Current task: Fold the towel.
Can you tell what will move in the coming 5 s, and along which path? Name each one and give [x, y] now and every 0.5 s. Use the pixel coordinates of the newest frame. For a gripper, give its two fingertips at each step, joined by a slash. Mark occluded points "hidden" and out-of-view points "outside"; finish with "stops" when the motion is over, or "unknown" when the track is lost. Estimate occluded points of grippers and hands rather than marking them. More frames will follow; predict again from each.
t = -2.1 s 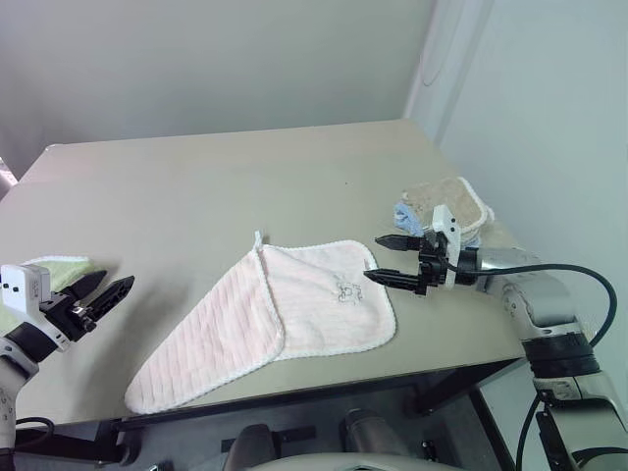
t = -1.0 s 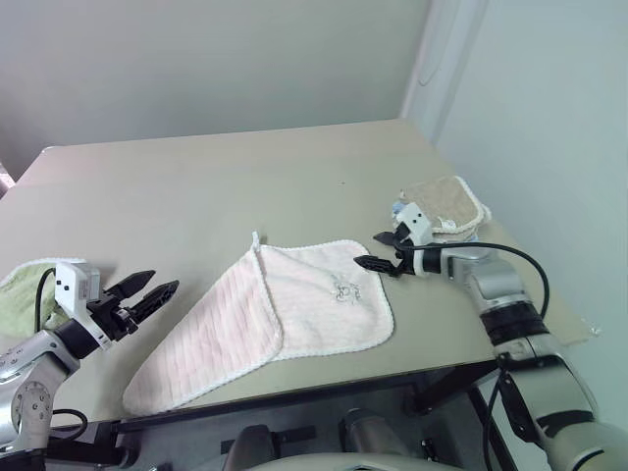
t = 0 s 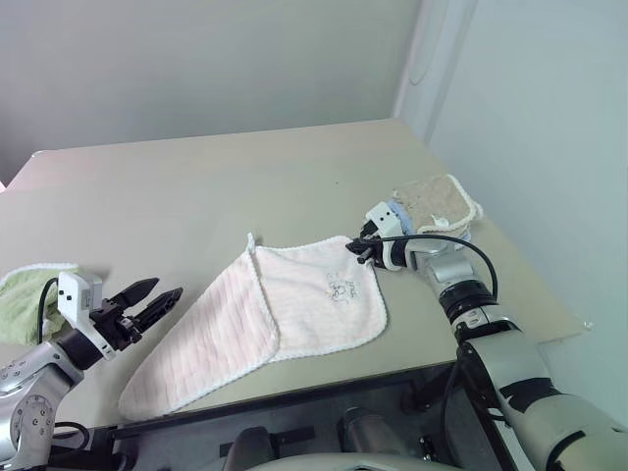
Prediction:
pink towel: [258, 317] [267, 297] [277, 279] [277, 280] [278, 281] [278, 281] [278, 276] [279, 266] [280, 255] [281, 249] [281, 249]
left gripper: [159, 279]/[182, 288] [195, 283]/[217, 298] [236, 289]/[256, 309] [256, 302]/[276, 322] [273, 312]/[292, 333] [271, 313]/[291, 333] [269, 310]/[289, 331] [273, 302]/[293, 323] [276, 294]/[297, 315] [281, 290]/[302, 309] [284, 291]/[305, 310]
right gripper: [348, 243]/[345, 246] [343, 202]/[341, 205] [339, 165]/[337, 168] [339, 167]/[337, 170] [339, 169]/[337, 172] [341, 169]/[339, 172] [341, 160]/[339, 163] [335, 146]/[333, 149] [330, 132]/[328, 136] [326, 124]/[324, 128] [325, 124]/[323, 128]

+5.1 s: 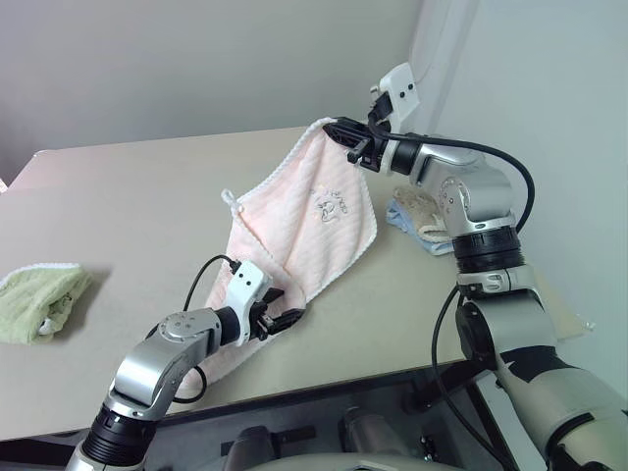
pink towel: [282, 249] [283, 250] [285, 251] [287, 254] [290, 255] [291, 256] [290, 257] [291, 258] [291, 258] [285, 253] [266, 244]
left gripper: [285, 291]/[305, 310] [285, 294]/[302, 313] [283, 294]/[300, 319] [293, 295]/[307, 319] [301, 299]/[310, 313] [298, 303]/[305, 312] [292, 305]/[300, 318] [299, 307]/[306, 319] [303, 303]/[307, 310] [277, 278]/[279, 282] [197, 234]/[200, 237]
right gripper: [325, 124]/[323, 128] [326, 127]/[324, 131] [328, 131]/[326, 134] [330, 133]/[328, 137] [332, 134]/[330, 138] [334, 136]/[332, 140] [334, 139]/[332, 143] [334, 140]/[332, 144] [336, 141]/[334, 145] [338, 142]/[336, 146] [346, 142]/[344, 146]

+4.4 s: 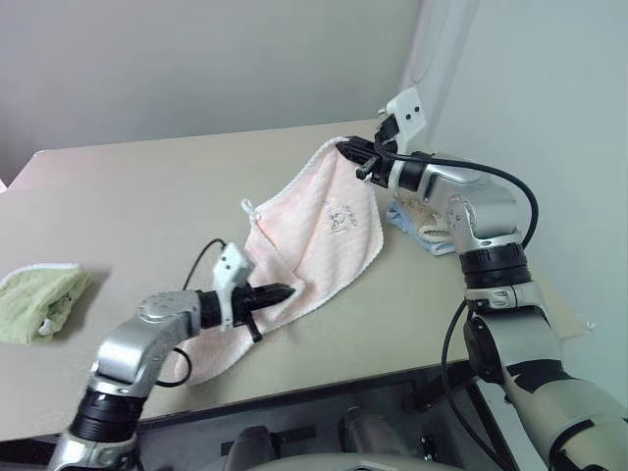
pink towel: [289, 255] [270, 246] [251, 236] [245, 197] [250, 173] [260, 243] [267, 287] [274, 309] [274, 318] stops
left gripper: [292, 287]/[295, 290] [213, 243]/[216, 246] [134, 199]/[137, 202] [107, 145]/[112, 146] [106, 119]/[111, 119] [123, 221]/[127, 224] [119, 294]/[122, 297] [117, 326]/[121, 329] [116, 316]/[119, 319] [129, 331]/[138, 347] [144, 339]/[160, 369]
right gripper: [337, 142]/[335, 146] [345, 142]/[342, 146] [353, 142]/[350, 145] [366, 128]/[363, 131] [377, 131]/[373, 133] [388, 222]/[385, 226] [395, 292]/[393, 295] [408, 321]/[406, 325] [405, 308]/[403, 311] [398, 301]/[396, 304] [388, 300]/[386, 303]

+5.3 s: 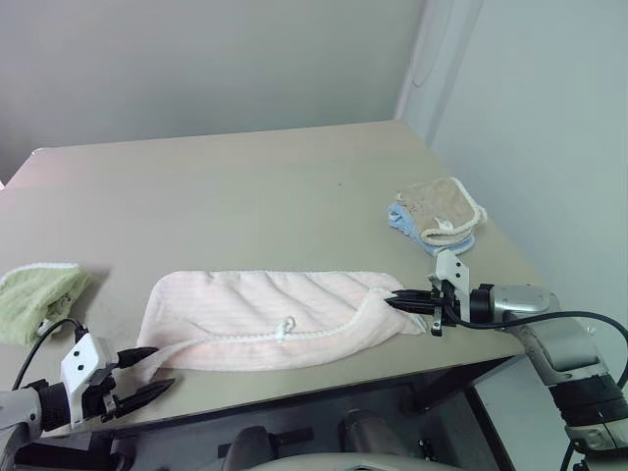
pink towel: [274, 322] [273, 323] [273, 315] [267, 272] [256, 207] [263, 248] [260, 295] [256, 311] [256, 305] [255, 299] [255, 296]
left gripper: [159, 348]/[176, 380] [159, 364]/[162, 367] [139, 331]/[142, 334] [133, 261]/[136, 264] [126, 173]/[129, 176] [126, 250]/[129, 253] [111, 325]/[114, 328] [119, 324]/[122, 327] [136, 293]/[144, 300] [141, 274]/[161, 290] [133, 247]/[161, 265]
right gripper: [386, 297]/[384, 300] [386, 296]/[384, 299] [387, 288]/[385, 291] [393, 231]/[390, 234] [388, 159]/[386, 162] [391, 227]/[389, 230] [398, 291]/[396, 294] [395, 290]/[393, 293] [388, 269]/[382, 274] [385, 256]/[371, 267] [400, 243]/[380, 249]

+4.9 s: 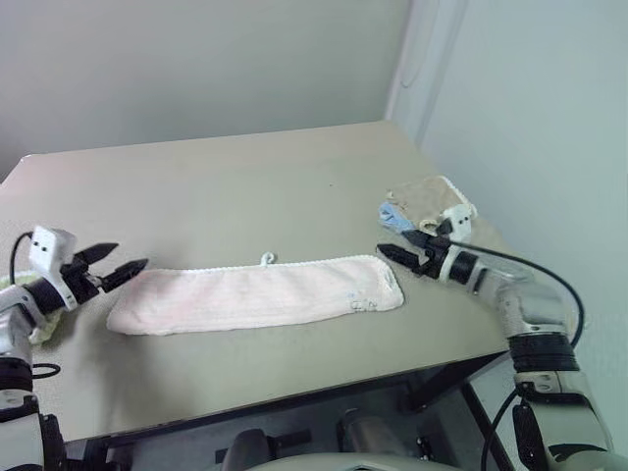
pink towel: [255, 296] [255, 296] [255, 296] [254, 296] [258, 297] [266, 298] [275, 298] [277, 298] [267, 299] [257, 300] [255, 301]
left gripper: [119, 244]/[148, 260] [173, 253]/[195, 279] [199, 274]/[221, 298] [202, 278]/[224, 302] [200, 276]/[223, 298] [195, 276]/[219, 298] [189, 277]/[213, 298] [184, 279]/[209, 298] [180, 281]/[206, 300] [178, 284]/[203, 303] [167, 283]/[193, 301]
right gripper: [401, 233]/[377, 245] [395, 272]/[391, 259] [370, 319]/[362, 302] [366, 311]/[355, 289] [376, 301]/[365, 277] [378, 296]/[369, 279] [376, 292]/[371, 283] [360, 287]/[358, 285] [318, 297]/[316, 293] [286, 310]/[285, 306] [291, 281]/[286, 294]

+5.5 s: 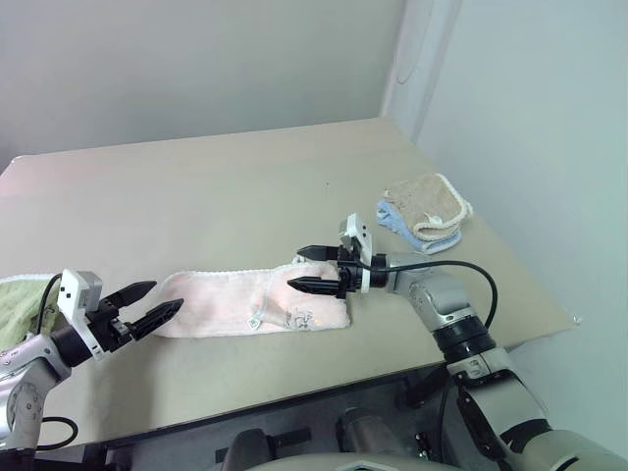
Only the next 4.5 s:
left gripper: [157, 282]/[184, 299] [150, 285]/[178, 302] [142, 289]/[167, 301] [142, 303]/[163, 306] [143, 321]/[160, 314] [145, 339]/[157, 322] [154, 330]/[165, 315] [157, 327]/[166, 314] stops
right gripper: [296, 252]/[286, 282] [279, 265]/[268, 300] [272, 259]/[259, 292] [272, 256]/[261, 290] [273, 255]/[264, 291] [275, 253]/[268, 291] [279, 257]/[272, 296] [284, 261]/[278, 301] [287, 265]/[283, 305] [286, 266]/[281, 307]

